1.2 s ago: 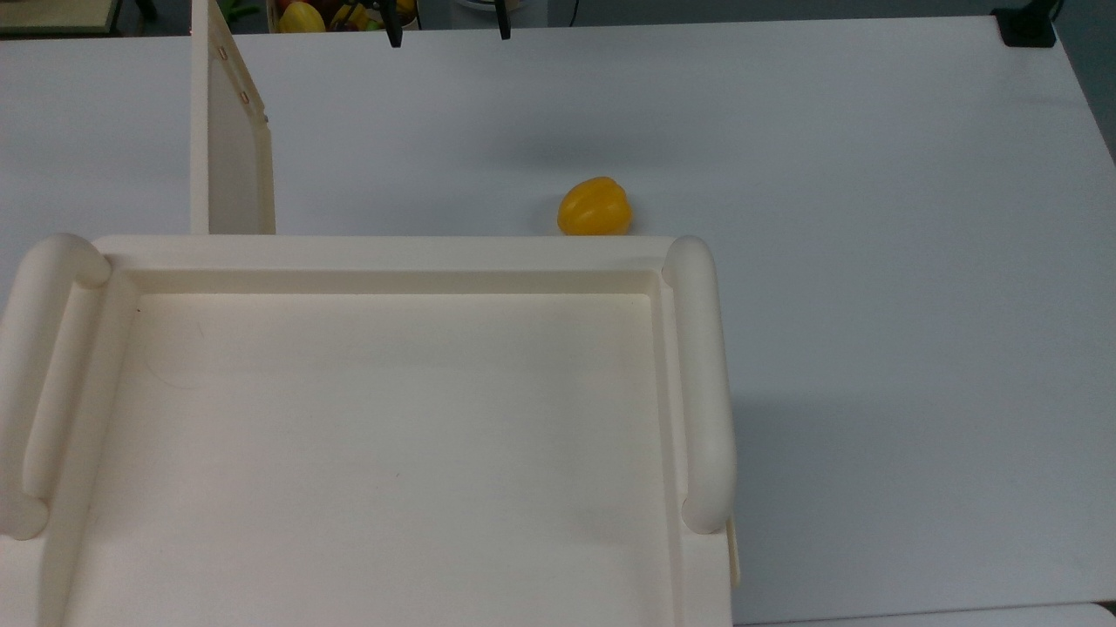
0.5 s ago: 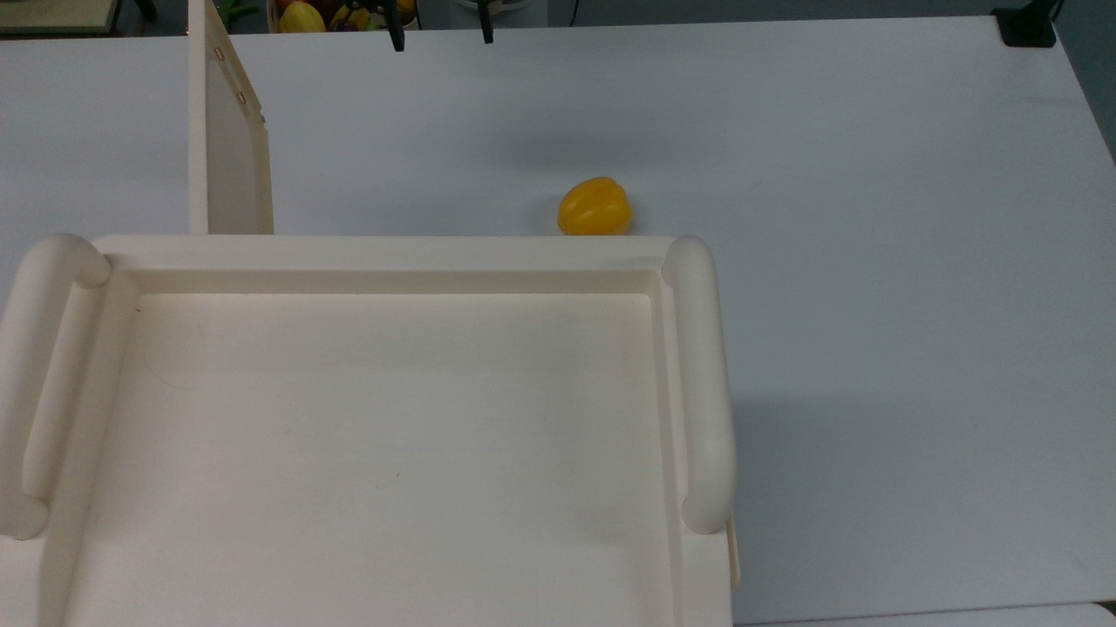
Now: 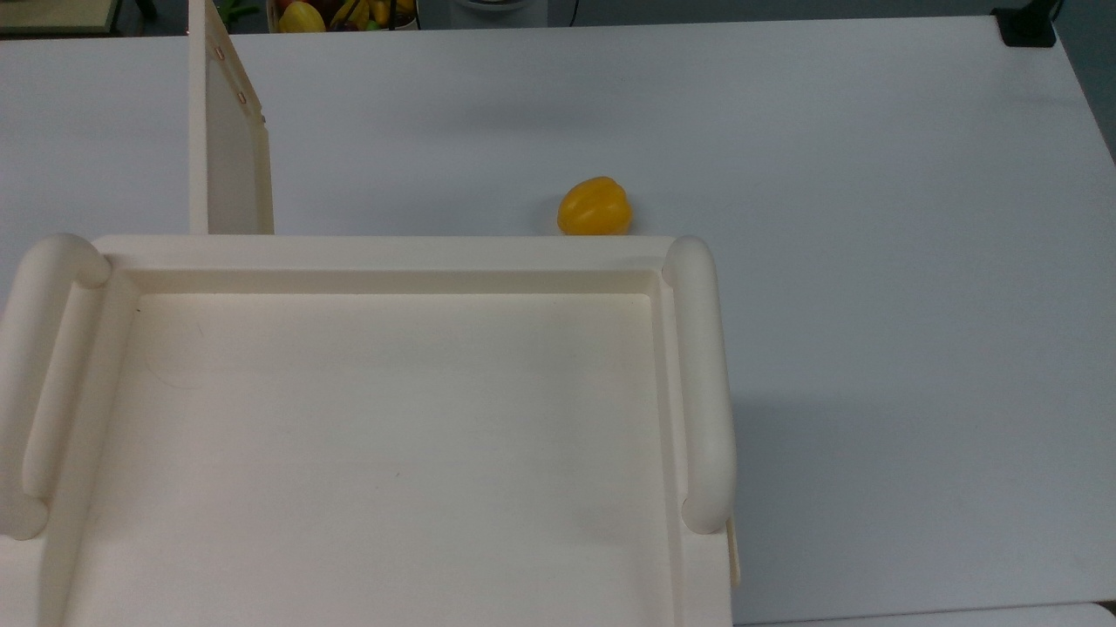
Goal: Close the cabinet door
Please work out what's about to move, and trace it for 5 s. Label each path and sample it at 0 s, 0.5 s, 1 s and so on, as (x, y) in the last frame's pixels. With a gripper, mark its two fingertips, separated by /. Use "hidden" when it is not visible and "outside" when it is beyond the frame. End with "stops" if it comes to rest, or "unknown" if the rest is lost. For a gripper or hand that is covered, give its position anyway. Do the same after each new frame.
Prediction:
cream cabinet door: (235, 174) (235, 174) (235, 174) (255, 176) (304, 188) (363, 210) (411, 262) hidden hidden hidden hidden
black Robotiq gripper: outside outside (113, 74)/(125, 72) (159, 140)/(172, 138) (244, 171)/(257, 170) (313, 198)/(327, 196) (373, 242)/(387, 240) (389, 271)/(403, 270) (399, 292)/(413, 292) stops

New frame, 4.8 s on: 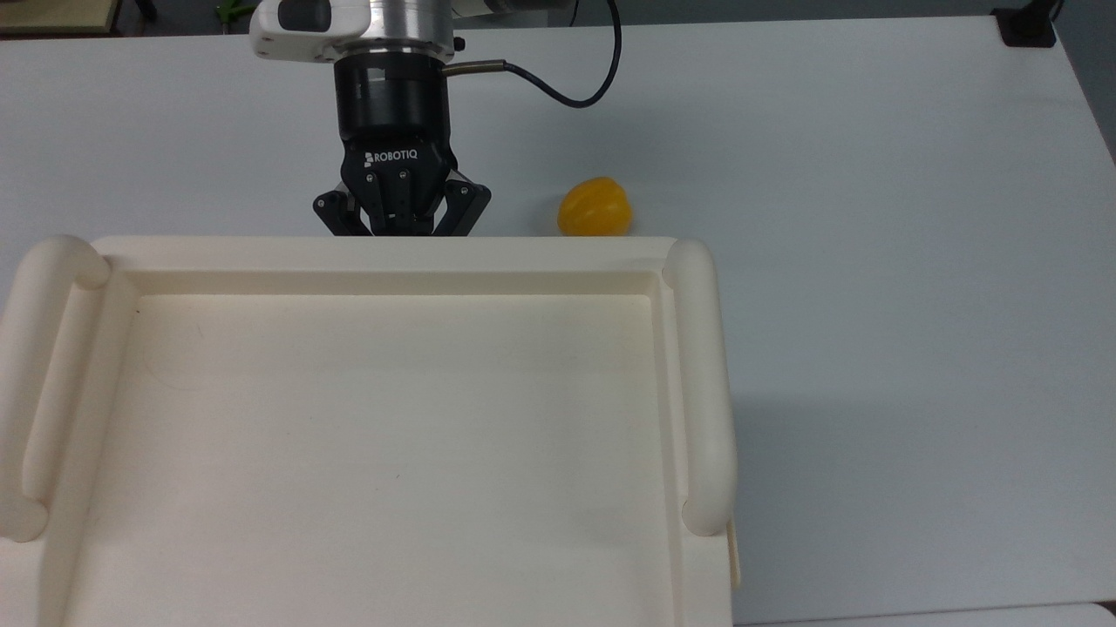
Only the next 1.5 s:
black Robotiq gripper: (398, 293)/(412, 293) (400, 266)/(428, 265) (421, 140)/(497, 135) (443, 21)/(553, 10)

